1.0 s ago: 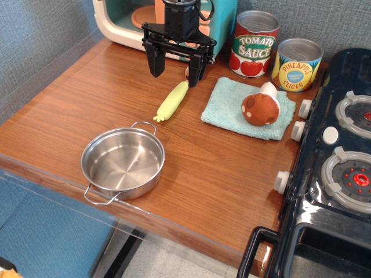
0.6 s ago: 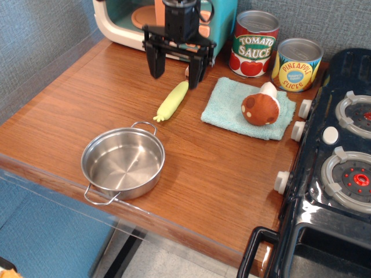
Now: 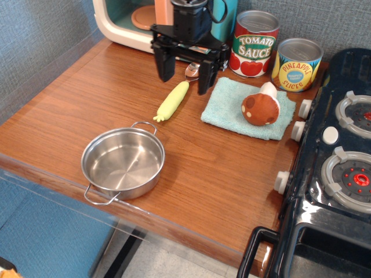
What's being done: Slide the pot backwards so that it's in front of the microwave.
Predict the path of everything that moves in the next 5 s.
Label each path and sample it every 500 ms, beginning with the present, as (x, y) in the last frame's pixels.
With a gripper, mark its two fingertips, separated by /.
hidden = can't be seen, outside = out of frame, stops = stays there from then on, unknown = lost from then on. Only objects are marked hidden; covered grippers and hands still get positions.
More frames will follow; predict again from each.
silver metal pot: (123, 163) (123, 163) (123, 164) (123, 164) (117, 138) (110, 105) (104, 84) (100, 81) (97, 79) stops
black robot gripper: (165, 81)/(202, 94) (138, 117)/(175, 136) (141, 150)/(169, 166) (143, 182)/(162, 197) (140, 158)/(154, 169) (135, 120)/(146, 127) (131, 97)/(139, 101) (126, 95)/(134, 99) (121, 93)/(130, 97) (116, 86)/(137, 93) (114, 74)/(146, 86)

